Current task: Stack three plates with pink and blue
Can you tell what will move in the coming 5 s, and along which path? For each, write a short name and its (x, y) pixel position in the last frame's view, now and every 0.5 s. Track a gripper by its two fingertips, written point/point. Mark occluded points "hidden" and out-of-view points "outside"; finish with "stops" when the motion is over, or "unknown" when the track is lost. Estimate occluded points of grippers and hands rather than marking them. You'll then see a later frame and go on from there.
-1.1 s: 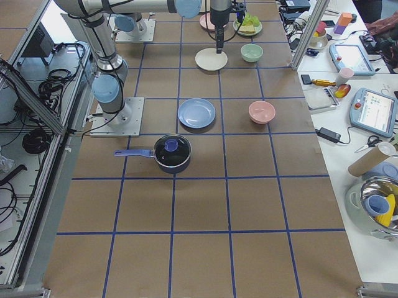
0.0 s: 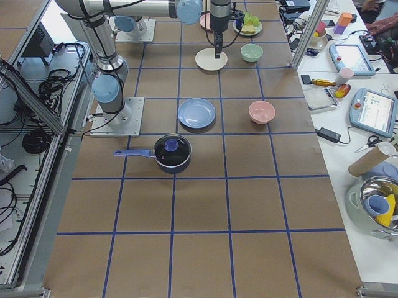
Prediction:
blue plate: (197, 113) (197, 113) (197, 113) (197, 113) (197, 113) (197, 113) (197, 113) (198, 110) (201, 105) (203, 101) (206, 98)
pink plate: (214, 22) (214, 22) (214, 22) (214, 22) (214, 22) (215, 23) (215, 23) (217, 28) (218, 36) (217, 43) (214, 51)
left gripper: (218, 58)/(218, 56) (210, 83)/(211, 80) (204, 108)/(205, 105) (200, 130)/(201, 126) (200, 135)/(201, 130) (199, 133)/(200, 129) (199, 132)/(199, 129) (200, 128)/(200, 126) (202, 123)/(203, 121) (205, 120)/(206, 118) (207, 117)/(208, 115)
right gripper: outside outside outside (222, 19)/(223, 16) (219, 33)/(220, 30) (219, 32)/(219, 30) (218, 31)/(219, 29) (219, 35)/(219, 33) (221, 42)/(221, 40) (220, 48)/(220, 46) (218, 53)/(218, 50)

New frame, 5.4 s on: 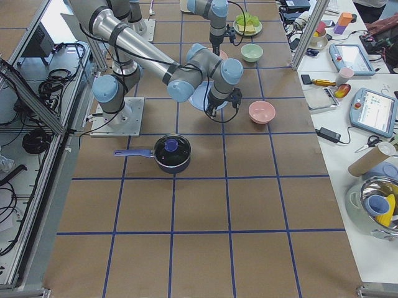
blue plate: (208, 96) (210, 87) (213, 77) (216, 64) (215, 59) (214, 55) stops
left gripper: (210, 115)/(210, 113) (212, 104)/(212, 102) (214, 91)/(215, 90) (216, 77)/(217, 75) (215, 70)/(216, 68) (214, 65)/(214, 63) (213, 66)/(214, 64) (212, 67)/(213, 64) (217, 63)/(218, 60) (224, 58)/(225, 55) (229, 54)/(230, 51)
right gripper: (216, 58)/(216, 54) (220, 41)/(220, 38) (220, 24)/(220, 21) (215, 11)/(215, 9) outside outside outside outside outside outside outside

